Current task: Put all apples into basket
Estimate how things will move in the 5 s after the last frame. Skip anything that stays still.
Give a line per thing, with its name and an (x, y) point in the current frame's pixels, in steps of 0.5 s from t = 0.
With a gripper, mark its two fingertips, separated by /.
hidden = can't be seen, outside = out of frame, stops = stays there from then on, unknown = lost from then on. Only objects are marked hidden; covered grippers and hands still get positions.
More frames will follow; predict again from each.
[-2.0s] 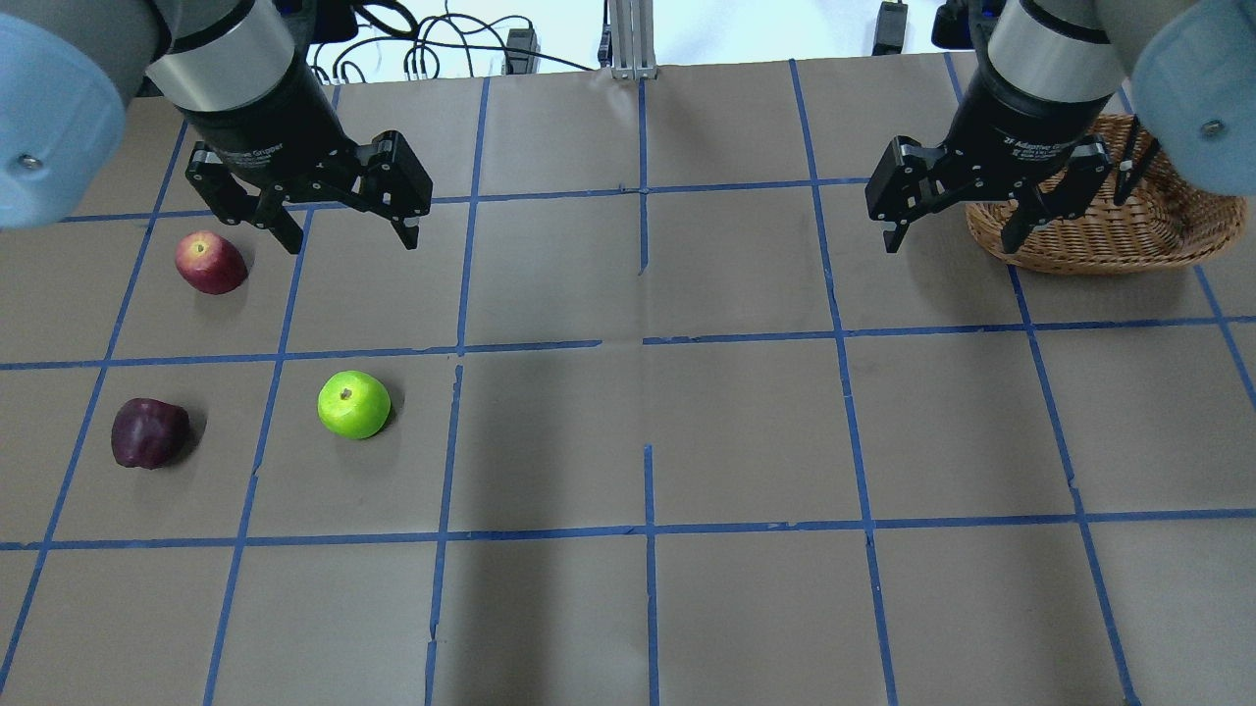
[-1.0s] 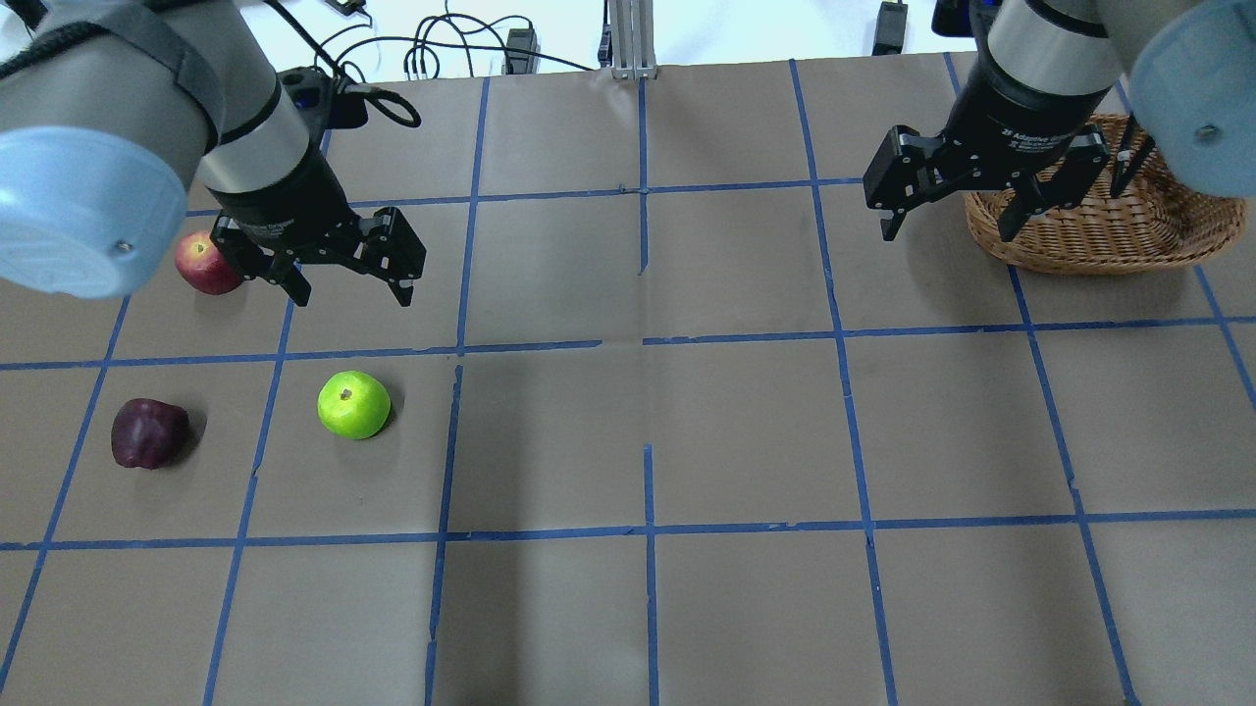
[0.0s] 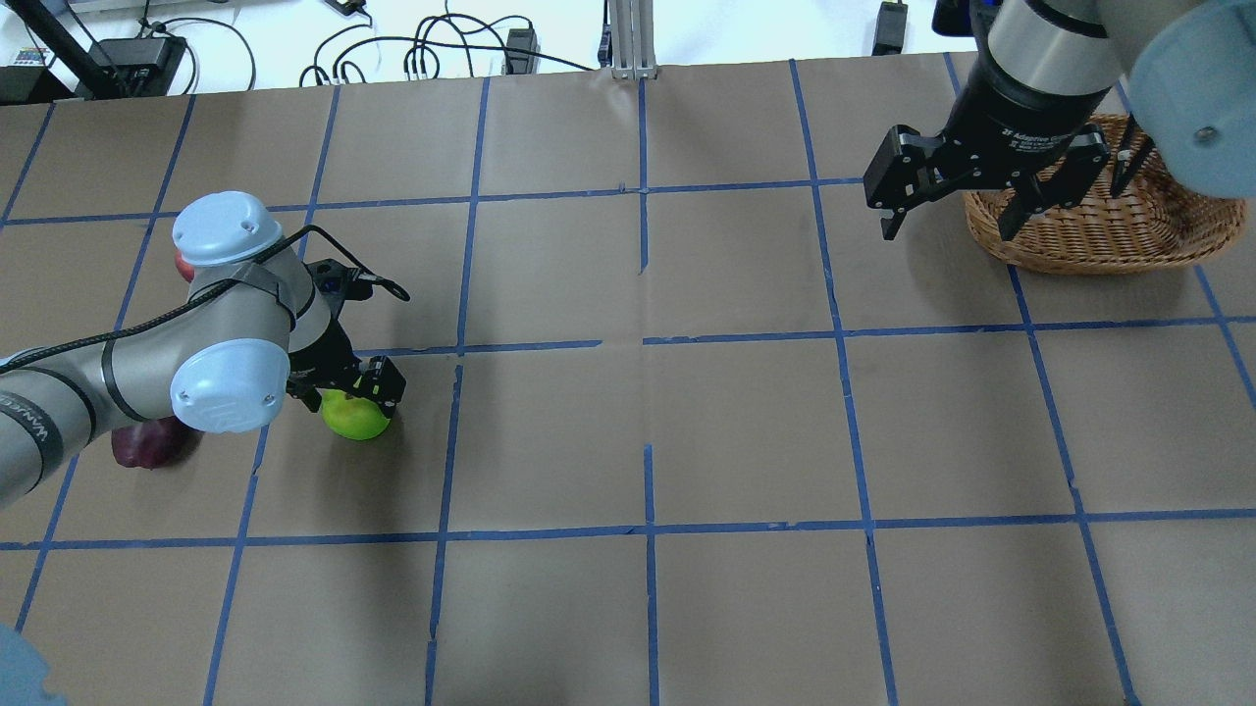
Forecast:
green apple: (353, 404) (384, 382) (416, 359) (608, 342) (637, 336) (638, 335) (638, 335) (638, 335) (638, 335) (644, 330) (711, 271)
dark purple apple: (151, 433) (151, 433) (151, 433) hidden hidden (151, 433) (151, 433) (151, 433) (151, 433) (160, 428) (260, 368)
robot's left gripper: (322, 405)/(389, 410) (330, 411)/(390, 413) (417, 368)/(475, 350) (591, 365)/(642, 333) (610, 355)/(664, 315) (505, 301)/(569, 272) (272, 294)/(346, 302) (107, 361)/(169, 382) (97, 431)/(151, 450) (137, 440)/(182, 451) (182, 375)/(230, 375)
robot's right gripper: (890, 232)/(997, 233) (892, 233)/(999, 234) (889, 230)/(994, 231) (882, 235)/(984, 236) (903, 239)/(998, 245) (858, 233)/(948, 248) (691, 276)/(769, 293) (625, 315)/(696, 333) (613, 328)/(681, 346) (607, 334)/(674, 352) (621, 320)/(679, 336)

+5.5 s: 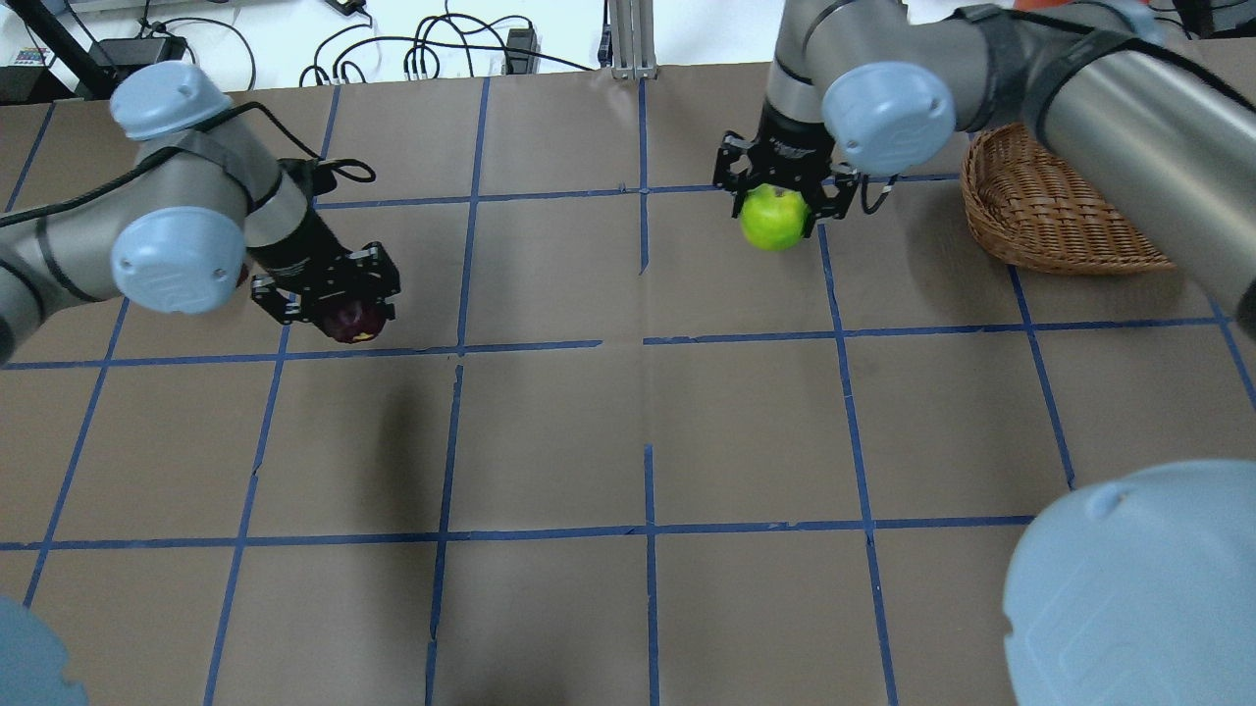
green apple: (773, 216) (1000, 166) (1112, 174) (1155, 203) stops
dark purple apple: (351, 312) (553, 327) (624, 349) (624, 349) (624, 349) (624, 349) (624, 349) (624, 349) (624, 349) (621, 351) (653, 309)
red apple: hidden (210, 261) (210, 261) (210, 261) (210, 261) (212, 259) (216, 257) (219, 255) (257, 285) (344, 303) (449, 313)
robot's left gripper: (330, 330)/(384, 316) (545, 348)/(594, 321) (608, 367)/(661, 330) (542, 313)/(604, 276) (290, 237)/(363, 233) (156, 229)/(219, 245) (176, 259)/(232, 273) (197, 256)/(243, 264) (239, 292)/(293, 287) (319, 316)/(377, 300) (423, 329)/(480, 305)
robot's right gripper: (737, 217)/(800, 235) (979, 160)/(1048, 165) (1087, 182)/(1153, 182) (1131, 208)/(1196, 206) (1132, 201)/(1211, 198) (977, 162)/(1055, 153) (724, 242)/(797, 223) (623, 335)/(690, 311) (592, 372)/(655, 347) (588, 377)/(647, 352) (625, 332)/(677, 314)

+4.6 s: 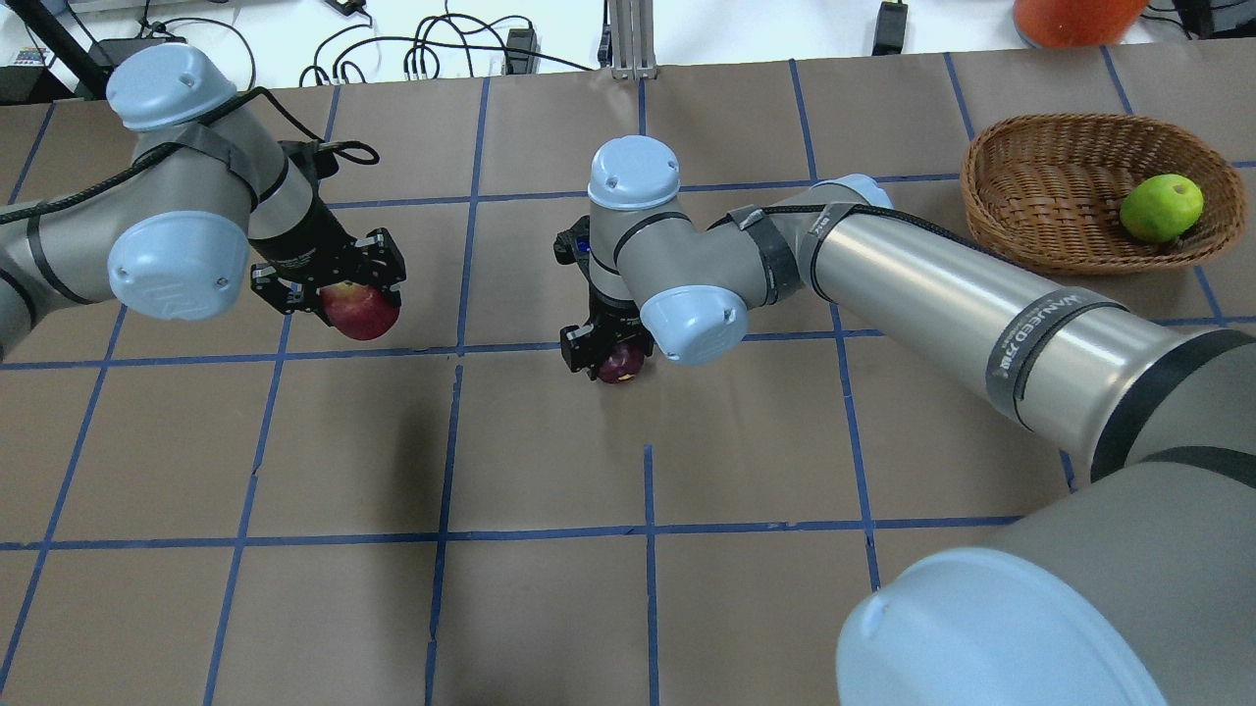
dark purple apple: (620, 351) (679, 296) (852, 222) (1044, 169) (1100, 170) (1102, 188) (1104, 206) (1105, 222) stops
red apple: (361, 306) (469, 315) (572, 325) (629, 332) stops
robot's left gripper: (338, 319)/(396, 301) (448, 329)/(503, 304) (577, 349)/(622, 316) (621, 360)/(671, 315) (600, 339)/(662, 295) (450, 321)/(541, 297) (295, 287)/(398, 286) (261, 274)/(364, 275) (247, 253)/(352, 254) stops
robot's right gripper: (592, 374)/(647, 351) (655, 311)/(708, 295) (885, 217)/(944, 210) (1034, 179)/(1095, 168) (1077, 184)/(1134, 172) (1080, 205)/(1136, 196) (1088, 202)/(1159, 192) (945, 154)/(1020, 142) (710, 220)/(786, 221) (628, 280)/(699, 286) (623, 314)/(692, 323)

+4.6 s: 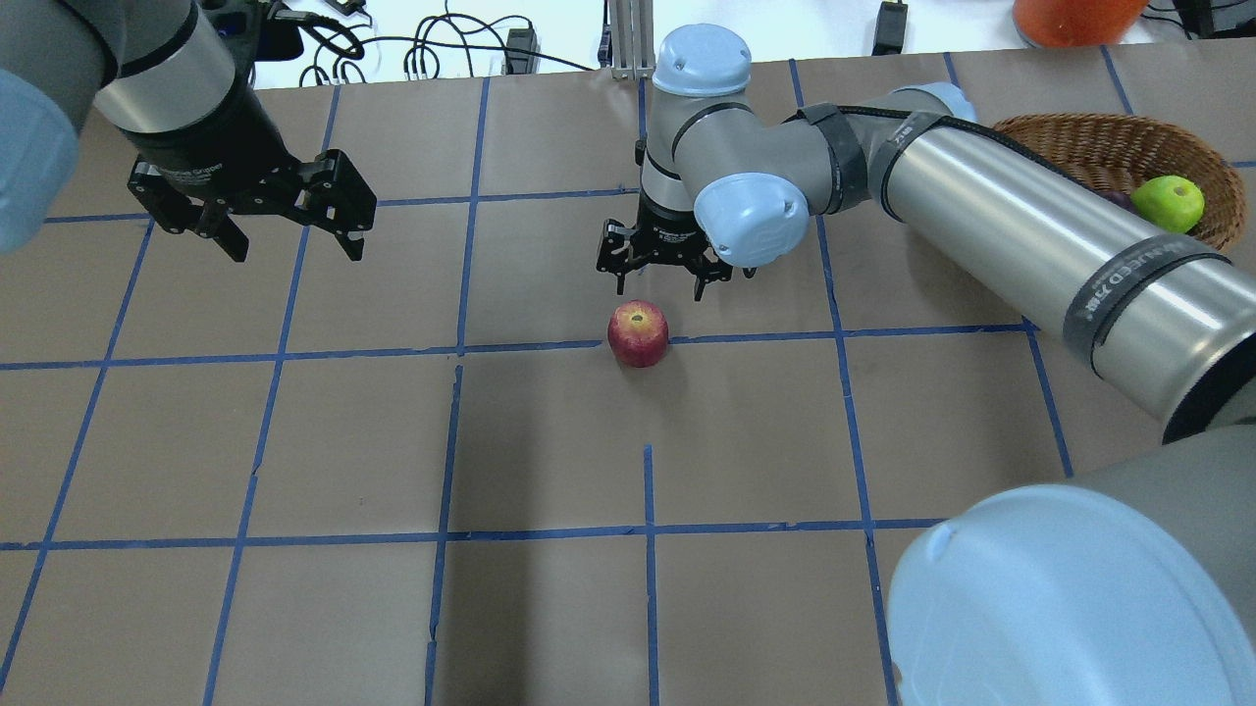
red apple: (638, 333) (638, 333) (638, 333) (640, 330) (654, 303) (690, 266) (888, 161) (1038, 160) (1040, 175) (1042, 189) (1042, 192)
robot's right gripper: (625, 290)/(695, 296) (622, 315)/(691, 324) (611, 314)/(680, 325) (602, 329)/(670, 339) (606, 339)/(668, 348) (655, 265)/(712, 274) (858, 166)/(921, 170) (1012, 172)/(1073, 171) (1016, 196)/(1073, 195) (1015, 190)/(1087, 188) (1037, 161)/(1125, 157)

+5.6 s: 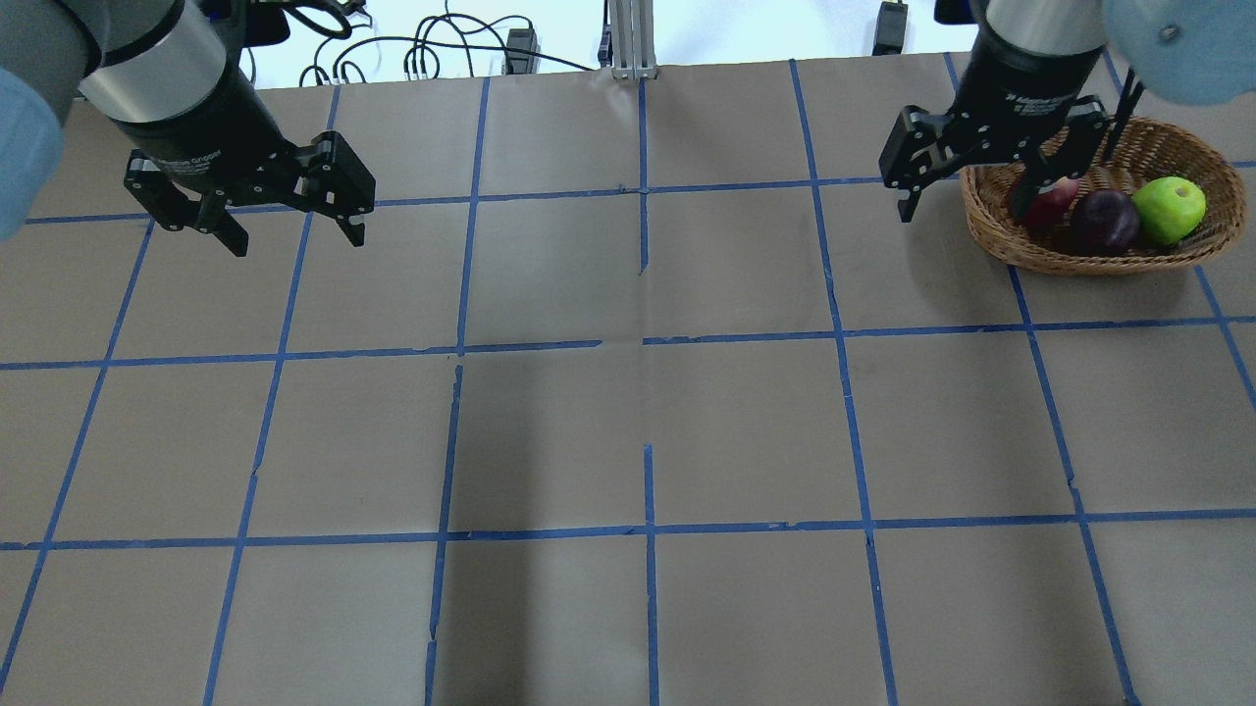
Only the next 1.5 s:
robot's right gripper: (904, 216)/(1007, 212) (853, 246)/(959, 242) (905, 242)/(1012, 239) (921, 246)/(1034, 246)

